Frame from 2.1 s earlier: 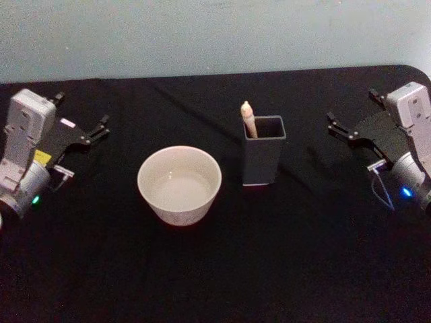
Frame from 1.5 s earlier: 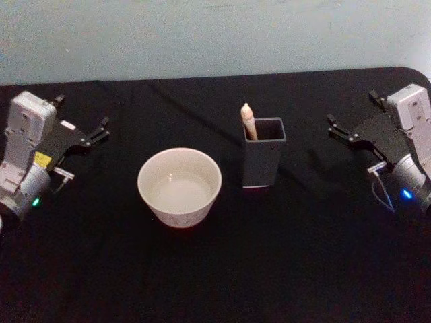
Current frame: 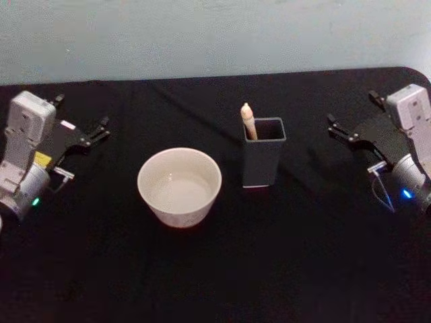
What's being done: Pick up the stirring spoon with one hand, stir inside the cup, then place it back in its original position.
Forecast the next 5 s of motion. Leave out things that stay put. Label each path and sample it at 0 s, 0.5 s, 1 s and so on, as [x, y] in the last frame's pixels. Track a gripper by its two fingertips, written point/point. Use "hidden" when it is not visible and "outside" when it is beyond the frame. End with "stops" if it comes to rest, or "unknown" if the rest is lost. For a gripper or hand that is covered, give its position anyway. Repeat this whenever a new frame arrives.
spoon with ice-cream-cone handle: [254, 137] [254, 137] [254, 137] [254, 137] [254, 137] [254, 137] [254, 137] [254, 137] [254, 137] [257, 131] [263, 108]
robot's right gripper: [331, 113]/[371, 91] [321, 107]/[361, 84] [281, 110]/[320, 86] [246, 127]/[282, 102] [232, 124]/[269, 100] [227, 119]/[264, 96] [227, 120]/[263, 97] [233, 115]/[256, 101] [241, 111]/[250, 106] [242, 111]/[251, 106] [255, 77]/[264, 72]

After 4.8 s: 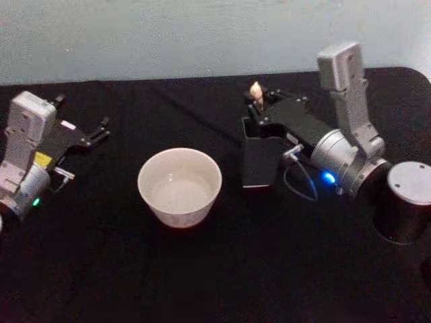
spoon with ice-cream-cone handle: [260, 121] [268, 89] [259, 65] [217, 88] [193, 118] [178, 137] [177, 145] [179, 149] [193, 155] [182, 169] [165, 166]
robot's right gripper: [249, 91]/[258, 86] [264, 54]/[274, 50] [258, 25]/[268, 22] [212, 52]/[221, 47] [184, 84]/[193, 79] [169, 110]/[177, 103] [166, 121]/[173, 115] [169, 121]/[176, 115] [183, 125]/[191, 118] [174, 141]/[181, 134] [152, 138]/[160, 131]

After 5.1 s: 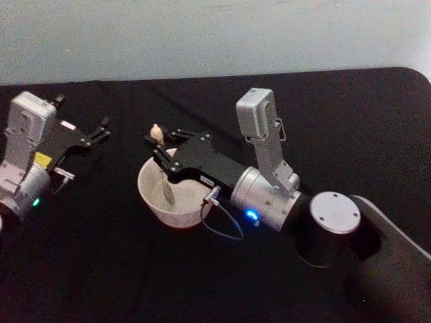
spoon with ice-cream-cone handle: [162, 164] [174, 146] [182, 155] [184, 161] [166, 161] [173, 162] [181, 162] [177, 164] [168, 161] [180, 148] [184, 143]
robot's right gripper: [149, 133]/[157, 127] [162, 114]/[170, 108] [184, 115]/[192, 109] [173, 135]/[181, 129] [154, 131]/[162, 124] [166, 112]/[175, 107] [183, 121]/[191, 115] [167, 138]/[175, 131] [147, 126]/[155, 120] [170, 109]/[178, 104] [175, 109]/[183, 104]

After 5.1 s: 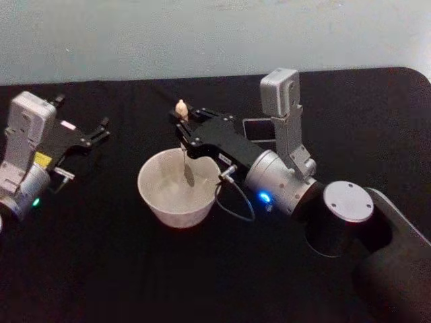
spoon with ice-cream-cone handle: [184, 143] [195, 103] [248, 61] [265, 80] [269, 95] [265, 99] [261, 108] [258, 120] [257, 127] [257, 133] [256, 136]
robot's right gripper: [175, 108]/[183, 103] [188, 66]/[198, 61] [251, 20]/[261, 16] [271, 39]/[281, 35] [266, 57]/[276, 53] [263, 61]/[273, 58] [258, 74]/[268, 71] [255, 83]/[265, 80] [254, 90]/[264, 86] [250, 90]/[266, 85] [240, 93]/[276, 81]

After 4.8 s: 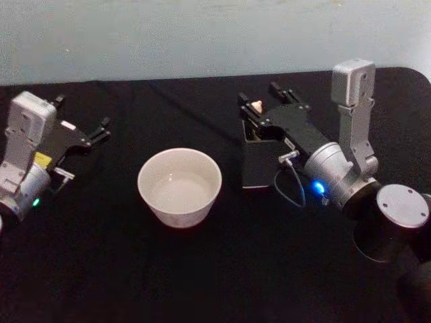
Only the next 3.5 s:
robot's right gripper: [244, 92]/[272, 82] [238, 94]/[278, 81] [281, 44]/[324, 38] [297, 95]/[339, 87] [294, 109]/[334, 99] stops

